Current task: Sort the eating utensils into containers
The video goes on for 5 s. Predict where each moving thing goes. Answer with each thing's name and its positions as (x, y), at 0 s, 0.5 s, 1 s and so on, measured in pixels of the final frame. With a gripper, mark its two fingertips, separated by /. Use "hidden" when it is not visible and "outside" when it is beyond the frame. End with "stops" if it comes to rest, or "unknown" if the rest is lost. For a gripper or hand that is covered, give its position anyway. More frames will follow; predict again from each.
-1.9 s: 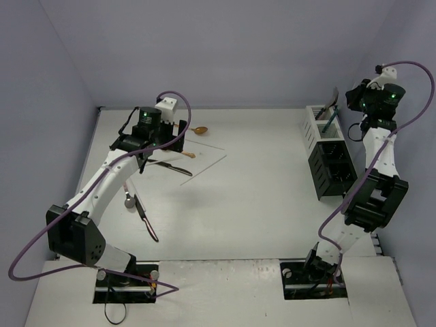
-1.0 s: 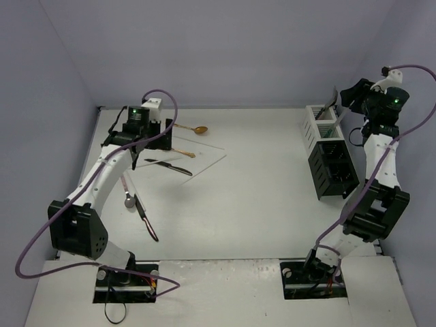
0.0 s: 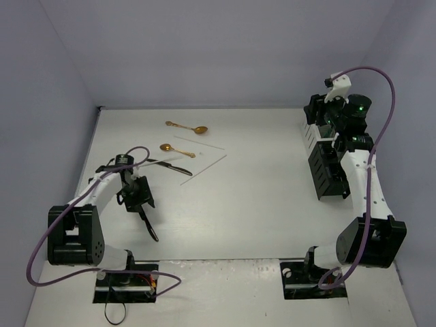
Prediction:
dark steel table knife: (146, 218) (146, 218) (146, 218) (146, 218) (146, 218) (152, 210) (163, 191) (181, 167) (192, 159) (195, 157) (198, 159)
robot's left gripper: (143, 211)/(153, 206) (147, 230)/(161, 224) (139, 230)/(154, 224) (143, 220)/(156, 215) (143, 224)/(154, 219) (151, 216)/(154, 215) (158, 195)/(161, 194) (179, 174)/(182, 174) (192, 163)/(195, 164) (194, 163)/(197, 164) (197, 165)/(200, 165)
robot's right gripper: (305, 108)/(319, 104) (306, 109)/(321, 105) (304, 110)/(318, 106) (305, 108)/(319, 104) (307, 108)/(321, 105) (308, 106)/(323, 103) (305, 106)/(319, 103) (247, 112)/(260, 109) (211, 131)/(226, 130) (203, 135)/(216, 133) (197, 138)/(207, 136)

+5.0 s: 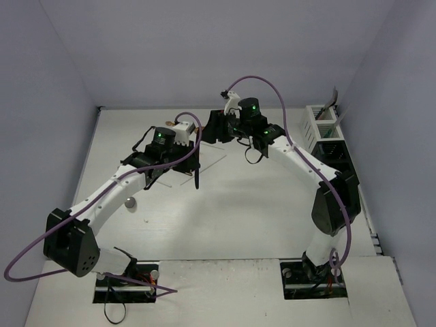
dark steel table knife: (198, 159) (199, 159) (210, 151) (296, 114) (343, 105) (342, 108) (338, 114) (334, 120) (332, 123) stops
robot's left gripper: (197, 165)/(200, 165) (200, 164)/(202, 165) (188, 161)/(209, 166) (170, 160)/(192, 163) (168, 158)/(191, 161) (162, 156)/(185, 158) (156, 158)/(179, 157) (154, 182)/(176, 176) (161, 175)/(178, 170) (179, 161)/(190, 171) (182, 169)/(182, 182)
robot's right gripper: (197, 138)/(207, 136) (198, 137)/(200, 137) (206, 132)/(207, 132) (291, 87)/(293, 87) (356, 84)/(358, 84) (351, 91)/(352, 92) (342, 93)/(346, 94) (332, 93)/(350, 96) (317, 90)/(338, 89) (315, 92)/(335, 91) (315, 93)/(335, 91)

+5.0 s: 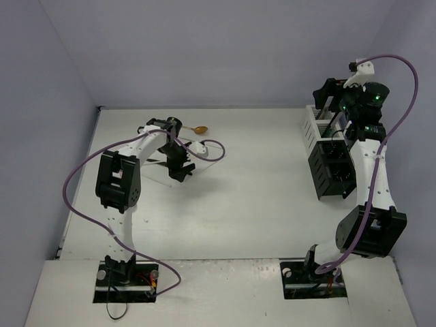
dark steel table knife: (168, 166) (168, 166) (169, 167) (175, 169) (188, 161) (198, 154) (198, 165) (197, 175) hidden hidden hidden
white chopstick: (156, 163) (156, 163) (159, 164) (164, 165) stops
robot's left gripper: (182, 169)/(183, 182) (181, 168)/(179, 181) (176, 170)/(174, 178) (177, 169)/(176, 172) (196, 159)/(197, 161) (206, 142)/(207, 144) (200, 156)/(203, 156) (198, 168)/(201, 167) (204, 172)/(207, 171) (209, 175)/(212, 173) (205, 177)/(215, 171)
robot's right gripper: (315, 93)/(336, 91) (314, 93)/(335, 91) (316, 94)/(336, 93) (316, 95)/(333, 93) (311, 96)/(327, 94) (291, 102)/(305, 93) (230, 170)/(227, 152) (209, 195)/(200, 184) (201, 190)/(193, 180) (201, 185)/(198, 182) (202, 186)/(201, 184)

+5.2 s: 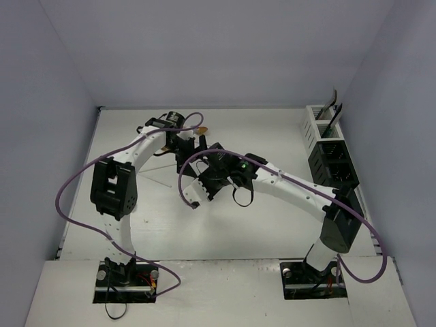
dark steel table knife: hidden (240, 133) (344, 91) (341, 108) (338, 114) (334, 122) stops
pink-handled spoon: (126, 189) (126, 189) (126, 189) (126, 189) (126, 189) (126, 189) (126, 189) (134, 183) (143, 177) (172, 181) (187, 190)
robot's left gripper: (197, 177)/(214, 167) (152, 132)/(171, 126) (153, 146)/(172, 144) (151, 146)/(171, 146) (151, 148)/(171, 148) (140, 150)/(161, 150) (116, 179)/(128, 174) (120, 187)/(129, 183) (131, 181)/(133, 180) (175, 172)/(177, 171) (187, 185)/(190, 183)
robot's right gripper: (200, 183)/(199, 181) (242, 125)/(243, 124) (353, 80)/(356, 80) (352, 91)/(353, 92) (347, 98)/(348, 99) (332, 107)/(345, 111) (318, 97)/(334, 98) (298, 99)/(315, 93) (267, 111)/(278, 98) (210, 174)/(206, 160) (200, 199)/(192, 190)

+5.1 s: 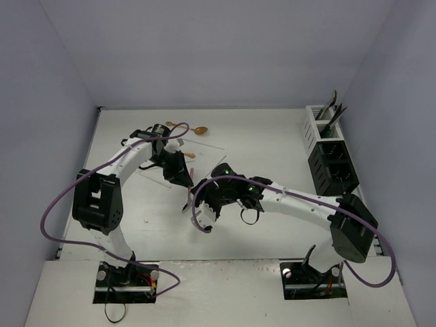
pink-handled spoon: (189, 191) (193, 193) (206, 169) (238, 136) (339, 120) (349, 135) (346, 140) (341, 144) (341, 144) hidden hidden
robot's left gripper: (190, 186)/(192, 185) (195, 187)/(198, 186) (179, 174)/(197, 163) (140, 146)/(160, 139) (146, 149)/(164, 144) (147, 148)/(165, 143) (148, 152)/(166, 147) (148, 155)/(166, 149) (141, 140)/(159, 137) (174, 130)/(182, 139) (177, 149)/(177, 161)
robot's right gripper: (198, 199)/(191, 191) (192, 196)/(190, 194) (191, 195)/(190, 193) (250, 127)/(252, 125) (351, 108)/(354, 109) (364, 124)/(366, 125) (355, 130)/(357, 132) (340, 130)/(350, 137) (319, 104)/(332, 107) (299, 114)/(309, 111) (299, 114)/(307, 112)

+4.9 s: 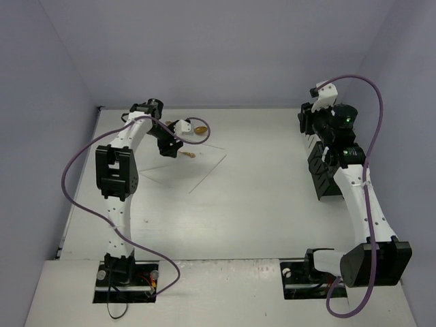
small gold spoon: (177, 151) (177, 151) (177, 151) (172, 161) (173, 147) (183, 164) (198, 177) (201, 181) (202, 187) (202, 187) hidden
robot's left gripper: (176, 146)/(176, 158) (178, 146)/(177, 157) (178, 151)/(176, 160) (172, 162)/(172, 164) (174, 149)/(175, 149) (187, 171)/(189, 170) (200, 177)/(202, 176) (204, 183)/(206, 182) (203, 188)/(205, 187) (189, 184)/(207, 173) (151, 139)/(171, 135)
robot's right gripper: (299, 114)/(308, 112) (298, 116)/(306, 114) (299, 116)/(306, 114) (299, 116)/(304, 113) (268, 122)/(275, 114) (216, 178)/(214, 161) (198, 205)/(190, 193) (197, 205)/(190, 195) (196, 192)/(195, 190) (197, 195)/(196, 193) (283, 120)/(285, 119)

